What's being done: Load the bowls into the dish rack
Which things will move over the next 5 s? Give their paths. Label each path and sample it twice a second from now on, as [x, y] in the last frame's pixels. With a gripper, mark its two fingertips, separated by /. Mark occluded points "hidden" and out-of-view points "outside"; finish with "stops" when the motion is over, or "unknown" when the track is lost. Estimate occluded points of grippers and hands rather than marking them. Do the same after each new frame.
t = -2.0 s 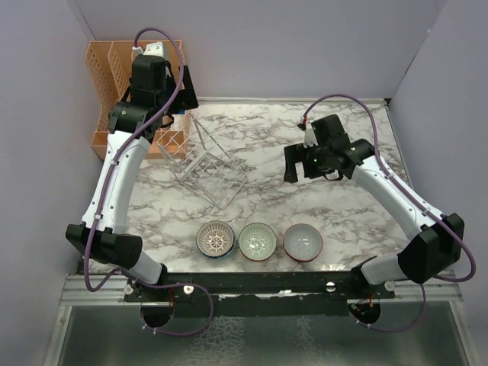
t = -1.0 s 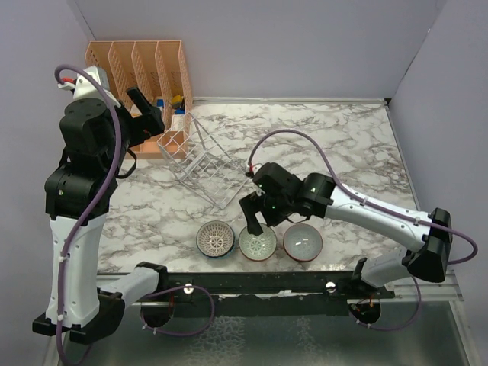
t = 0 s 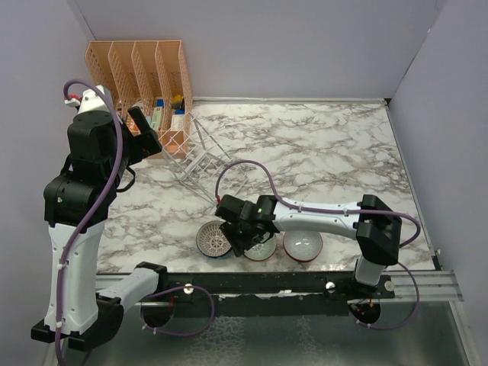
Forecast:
pale green patterned bowl: [258, 241] [257, 241] [247, 221] [234, 186] [225, 166] [220, 165] [219, 169] [219, 172] stops
robot's left gripper: [121, 145]/[154, 133] [118, 146]/[151, 135] [117, 145]/[151, 134] [116, 135]/[151, 125] [119, 133]/[155, 126] [122, 135]/[159, 129] [124, 136]/[161, 132] stops
robot's right gripper: [237, 253]/[247, 247] [239, 249]/[242, 247] [234, 234]/[235, 234] [235, 171]/[236, 171] [224, 160]/[225, 160] [222, 161]/[222, 161] [227, 163]/[227, 163] [223, 166]/[223, 166] [223, 171]/[223, 173] [223, 176]/[223, 183] [219, 171]/[219, 178]

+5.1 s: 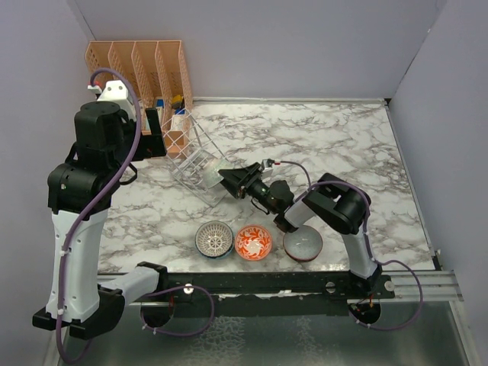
orange and white floral bowl: [253, 242] [253, 242] [253, 242] [253, 242] [253, 242] [253, 242] hidden [259, 238] [255, 222] [235, 153] [200, 148]
robot's left gripper: [124, 139]/[161, 136] [123, 139]/[161, 136] [123, 140]/[161, 136] [121, 140]/[159, 136] [121, 143]/[159, 139] [120, 144]/[157, 139] [119, 144]/[156, 139] [117, 145]/[155, 140] [113, 140]/[151, 134] [107, 133]/[148, 127] [104, 131]/[146, 128]
robot's right gripper: [219, 171]/[219, 179] [220, 175]/[220, 183] [222, 180]/[223, 189] [228, 178]/[233, 187] [230, 225]/[246, 218] [244, 261]/[257, 248] [244, 255]/[253, 247] [247, 254]/[251, 250] [242, 233]/[243, 232] [222, 151]/[224, 151] [200, 143]/[200, 143]

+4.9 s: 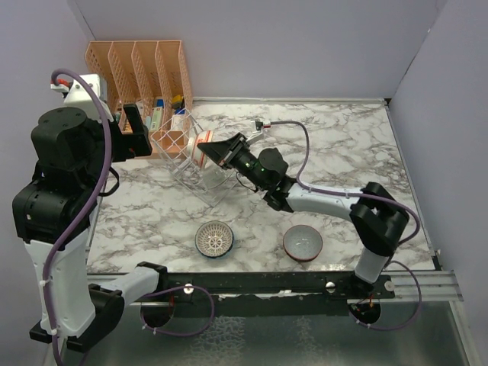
orange and white floral bowl: [201, 149] [200, 146] [201, 151] [204, 156] [205, 158] [206, 160] [206, 161] [207, 162] stops
robot's left gripper: [104, 131]/[146, 128] [110, 133]/[151, 133] [112, 134]/[153, 135] [114, 136]/[154, 137] [115, 137]/[155, 138] [115, 137]/[156, 138] [115, 138]/[156, 139] [116, 138]/[156, 139] [118, 140]/[158, 141] stops
robot's right gripper: [201, 143]/[201, 143] [200, 141]/[200, 141] [201, 145]/[201, 145] [205, 149]/[205, 149] [205, 152]/[205, 153] [205, 155]/[206, 159] [206, 154]/[208, 161] [205, 158]/[208, 166] [202, 158]/[203, 163] [200, 158]/[201, 162] [199, 158]/[202, 167]

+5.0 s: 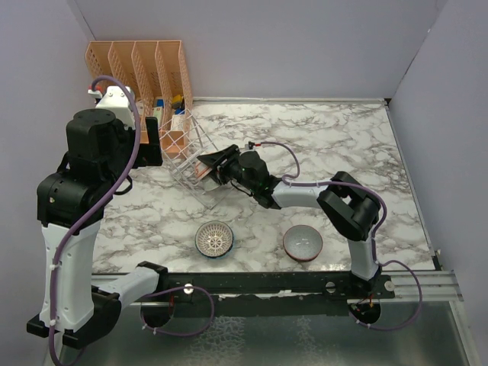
gray bowl with red rim: [303, 242] [303, 242] [303, 242] [303, 242] [303, 242] [303, 242] [303, 242] [303, 242] [302, 242] [288, 227] [240, 178]
robot's right gripper: [199, 158]/[202, 167] [202, 161]/[205, 171] [204, 164]/[208, 175] [207, 165]/[212, 177] [221, 171]/[233, 180] [283, 222]/[297, 225] [283, 239]/[296, 240] [281, 245]/[291, 245] [285, 245]/[287, 245] [278, 223]/[280, 223] [236, 174]/[237, 174]

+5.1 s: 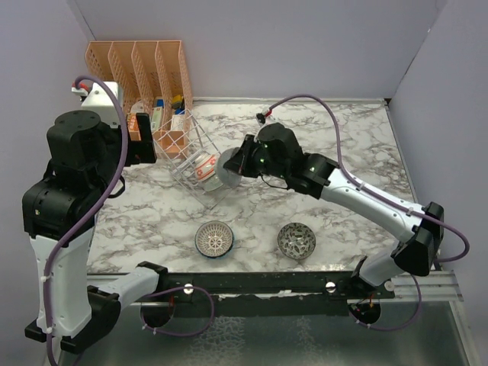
pale green patterned bowl: [217, 176] [217, 176] [217, 176] [217, 176] [217, 176] [217, 176] [217, 176] [217, 176] [216, 177] [211, 179] [207, 181]
gray bowl with red rim: [230, 168] [205, 144] [193, 135] [197, 147] [197, 148] [197, 149] [197, 149] [199, 151] [198, 154] [197, 155] [192, 153]
robot's left gripper: [109, 136]/[151, 136] [107, 134]/[149, 135] [109, 136]/[151, 137] [112, 138]/[153, 139] [115, 140]/[156, 141] [116, 140]/[156, 142] [116, 140]/[156, 142] [119, 141]/[159, 143] stops
robot's right gripper: [226, 164]/[227, 164] [195, 132]/[195, 133] [194, 132]/[195, 132] [199, 145]/[199, 145] [201, 146]/[201, 146] [201, 147]/[202, 147] [201, 146]/[201, 146] [204, 150]/[204, 151] [202, 154]/[201, 158] [200, 154]/[200, 155] [195, 148]/[195, 149]

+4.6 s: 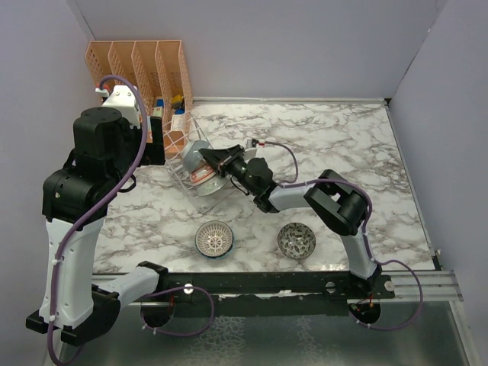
gray bowl with red rim: [197, 156] [191, 152] [189, 148] [192, 145] [189, 151] [193, 155] [193, 161] [194, 163] stops
robot's left gripper: [120, 140]/[160, 143] [120, 140]/[159, 143] [120, 140]/[159, 143] [122, 142]/[161, 145] [125, 144]/[164, 147] [130, 144]/[168, 149] stops
robot's right gripper: [200, 152]/[200, 153] [194, 148]/[194, 149] [194, 143]/[194, 143] [199, 138]/[199, 139] [193, 150]/[193, 151] [197, 151]/[197, 152] [195, 156]/[195, 158] [195, 159]/[196, 167] [199, 168]/[200, 178] [229, 186]/[242, 194] [279, 238]/[296, 239]

